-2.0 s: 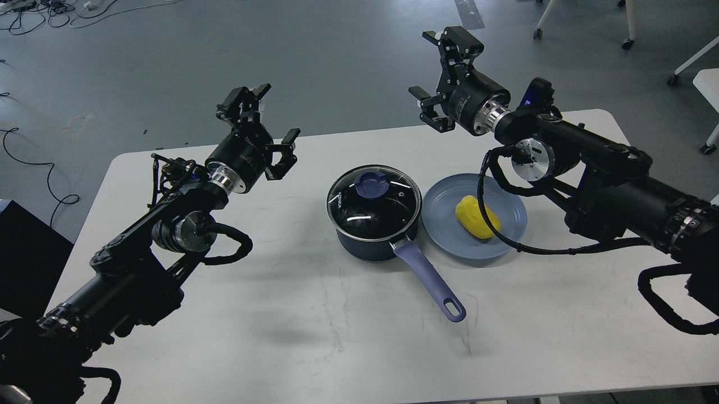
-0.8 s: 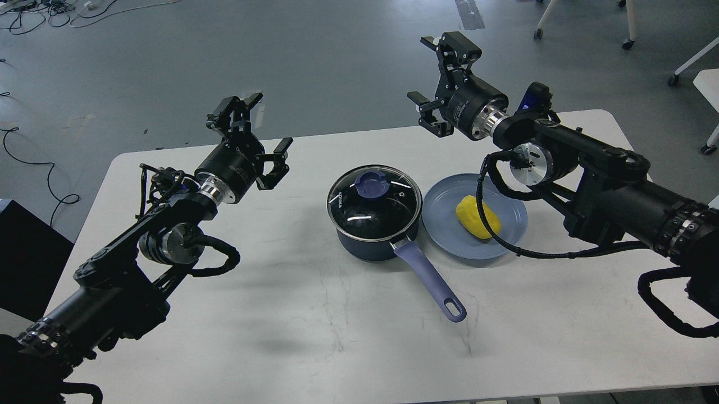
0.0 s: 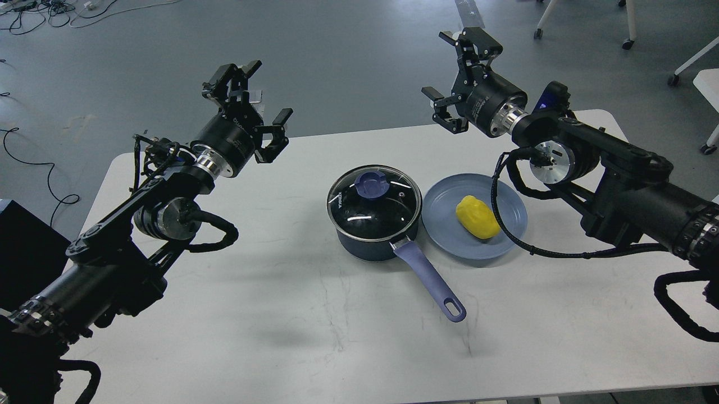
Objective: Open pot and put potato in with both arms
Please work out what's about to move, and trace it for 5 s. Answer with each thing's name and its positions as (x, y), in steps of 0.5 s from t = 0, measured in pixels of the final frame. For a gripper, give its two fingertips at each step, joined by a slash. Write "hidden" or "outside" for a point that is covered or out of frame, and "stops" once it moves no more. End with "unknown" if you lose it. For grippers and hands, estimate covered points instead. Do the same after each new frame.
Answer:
glass lid with blue knob: (374, 202) (374, 202) (374, 202) (374, 202) (374, 202) (374, 202) (374, 202) (374, 202) (374, 202) (376, 205) (348, 193)
robot's left gripper: (257, 62)/(288, 105) (254, 64)/(284, 107) (254, 60)/(279, 104) (322, 33)/(311, 58) (430, 159)/(399, 129) (413, 180)/(385, 144) (406, 196)/(379, 161) (398, 208)/(371, 175) (395, 202)/(374, 177) (392, 203)/(384, 191) (405, 179)/(396, 167)
robot's right gripper: (439, 34)/(422, 86) (445, 34)/(426, 85) (479, 25)/(457, 77) (520, 32)/(493, 82) (550, 49)/(518, 94) (550, 53)/(519, 98) (551, 53)/(519, 98) (557, 49)/(524, 95) (560, 50)/(527, 95) (562, 59)/(530, 103) (562, 59)/(530, 103)

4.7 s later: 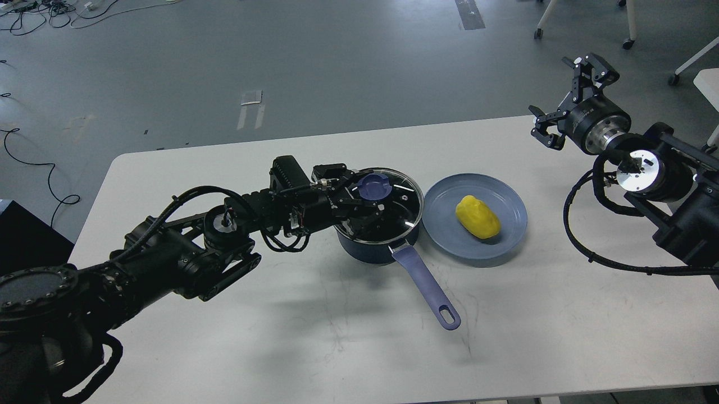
glass lid with blue knob: (376, 204) (327, 186) (277, 167) (249, 191) (235, 232) (234, 253) stops
robot's left gripper: (394, 199)/(385, 188) (384, 151)/(375, 139) (291, 123)/(280, 113) (262, 179)/(251, 171) (245, 224)/(234, 216) (253, 251)/(231, 238) (255, 251)/(223, 235) (251, 242)/(219, 228) (207, 115)/(174, 118) (188, 32)/(210, 82) (220, 43)/(248, 93)
robot's right gripper: (562, 59)/(530, 103) (562, 59)/(530, 103) (559, 60)/(527, 104) (562, 61)/(530, 105) (565, 60)/(534, 105) (567, 60)/(535, 105) (569, 59)/(537, 104) (575, 63)/(543, 107) (571, 54)/(539, 100) (552, 26)/(524, 76) (494, 26)/(505, 68)

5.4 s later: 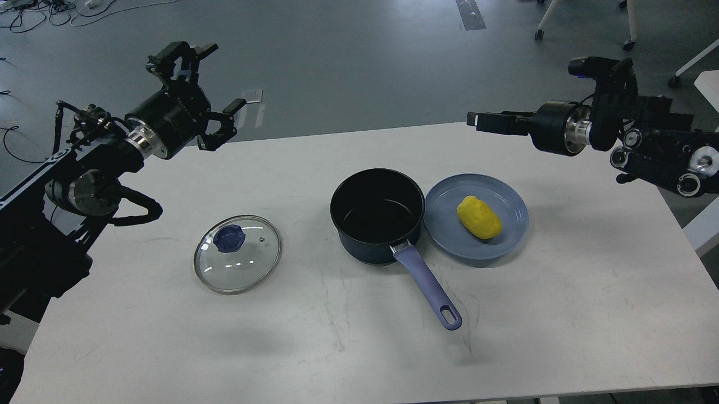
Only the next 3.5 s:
yellow potato: (477, 218) (477, 218) (476, 219) (473, 210) (439, 148) (373, 180) (355, 221) (377, 234)
robot's left gripper: (214, 45)/(242, 95) (210, 45)/(240, 94) (199, 42)/(230, 92) (191, 41)/(222, 91) (188, 39)/(219, 89) (180, 38)/(212, 88) (181, 39)/(213, 89) (219, 46)/(249, 94)
robot's right gripper: (469, 129)/(501, 128) (476, 192)/(506, 179) (453, 223)/(475, 212) (461, 217)/(469, 212) (406, 134)/(413, 128) (358, 202)/(386, 177) (350, 174)/(381, 152) (381, 32)/(395, 74)

